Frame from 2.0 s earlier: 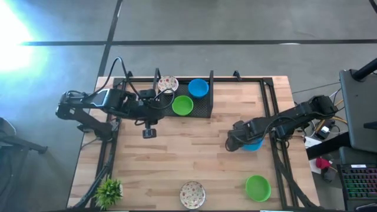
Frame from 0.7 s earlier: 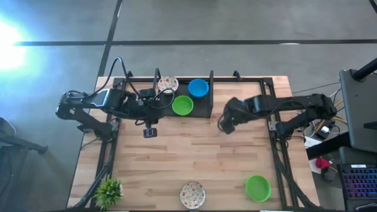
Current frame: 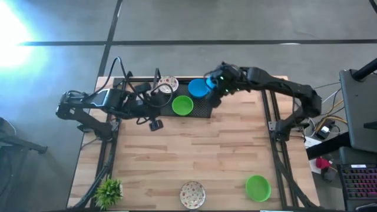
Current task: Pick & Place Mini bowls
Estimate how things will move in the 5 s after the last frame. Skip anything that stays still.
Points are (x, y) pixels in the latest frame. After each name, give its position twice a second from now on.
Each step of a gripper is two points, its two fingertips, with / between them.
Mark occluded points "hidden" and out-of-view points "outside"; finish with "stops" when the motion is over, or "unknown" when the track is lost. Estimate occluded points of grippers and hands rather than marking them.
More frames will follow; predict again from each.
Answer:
blue bowl: (217, 82) (200, 69) (194, 68) (195, 71) (197, 80) (199, 87) stops
robot's left gripper: (163, 103)/(164, 106) (163, 97)/(164, 99) (162, 93)/(163, 95) stops
robot's right gripper: (212, 93)/(212, 93) (196, 78)/(196, 78) (191, 76)/(191, 76) (193, 78)/(193, 78) (195, 87)/(195, 87) (199, 93)/(199, 93) (199, 92)/(199, 92) (198, 93)/(198, 91) (197, 91)/(197, 88) (193, 81)/(193, 79) (193, 80)/(193, 79)

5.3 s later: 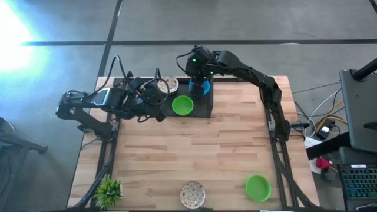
robot's left gripper: (161, 92)/(163, 94) (160, 93)/(161, 95) (161, 99)/(163, 102) (169, 121)/(169, 123) (184, 149)/(184, 151) (185, 171)/(185, 173) (191, 179)/(191, 181) (191, 180)/(191, 182) (192, 181)/(192, 183) stops
robot's right gripper: (192, 81)/(192, 81) (198, 86)/(198, 85) (212, 107)/(212, 106) (220, 128)/(220, 127) (236, 130)/(235, 129) (239, 137)/(239, 135) stops

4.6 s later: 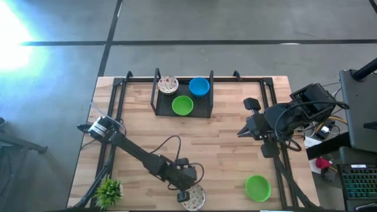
white patterned bowl: (193, 197) (193, 197) (193, 197) (193, 197) (192, 197) (191, 197) (190, 198) (192, 188) (189, 174) (176, 175) (169, 167)
robot's left gripper: (195, 183)/(195, 186) (193, 182)/(193, 185) (192, 183)/(192, 185) (192, 184)/(192, 186) (189, 186)/(190, 189) (188, 191)/(189, 193) (189, 191)/(189, 191) (193, 180)/(193, 180) (189, 161)/(189, 161) (170, 168)/(170, 168) (167, 163)/(167, 163)
robot's right gripper: (239, 137)/(239, 135) (239, 136)/(239, 135) (239, 136)/(239, 135) (239, 136)/(239, 135) (239, 136)/(239, 135) (239, 136)/(239, 135) (239, 136)/(239, 135) (240, 136)/(239, 135) (236, 130)/(236, 129) (232, 116)/(231, 115) (231, 114)/(231, 112)

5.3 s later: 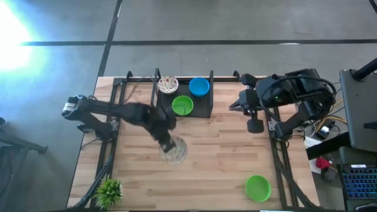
white patterned bowl: (173, 150) (169, 114) (166, 85) (167, 79) (168, 81) (168, 82) stops
robot's left gripper: (170, 144)/(170, 144) (167, 105)/(167, 105) (162, 78)/(162, 78) (165, 72)/(165, 72) (166, 73)/(166, 73) stops
robot's right gripper: (230, 110)/(230, 109) (225, 96)/(225, 95) (223, 84)/(223, 83) (224, 80)/(224, 79) stops

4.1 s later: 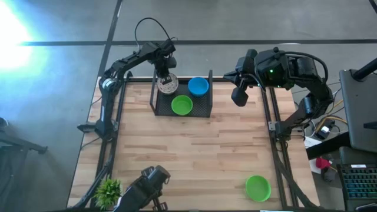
robot's left gripper: (165, 76)/(165, 76) (165, 76)/(165, 76) (165, 75)/(165, 76) (163, 74)/(164, 76) (160, 69)/(161, 71) (164, 64)/(165, 67) (174, 88)/(175, 92) (180, 119)/(181, 122) (182, 136)/(183, 140) (182, 141)/(182, 145) (182, 143)/(182, 147)
robot's right gripper: (224, 78)/(225, 77) (224, 78)/(225, 77) (224, 78)/(224, 77) (224, 78)/(225, 77) (224, 78)/(225, 77) (229, 83)/(229, 82) (234, 112)/(234, 112) (253, 137)/(252, 136) (260, 161)/(260, 160) (257, 173)/(255, 169) (254, 179)/(252, 176)

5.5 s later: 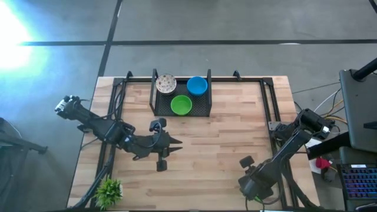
green bowl: (258, 188) hidden hidden hidden (244, 182) (234, 161) (219, 127) (203, 115) (188, 104) (182, 100) (183, 101)
robot's left gripper: (182, 143)/(182, 147) (182, 142)/(182, 147) (182, 142)/(182, 147) (182, 143)/(182, 147) (181, 142)/(181, 147) (180, 142)/(180, 146) (178, 133)/(179, 137) (170, 121)/(172, 125) stops
robot's right gripper: (253, 180)/(251, 178) (251, 186)/(249, 183) (249, 179)/(247, 176) (250, 175)/(249, 174) (248, 178)/(248, 178) (236, 151)/(236, 151) (223, 119)/(223, 119) (201, 100)/(201, 100) (186, 90)/(186, 90) (186, 94)/(186, 94) (188, 95)/(188, 95)

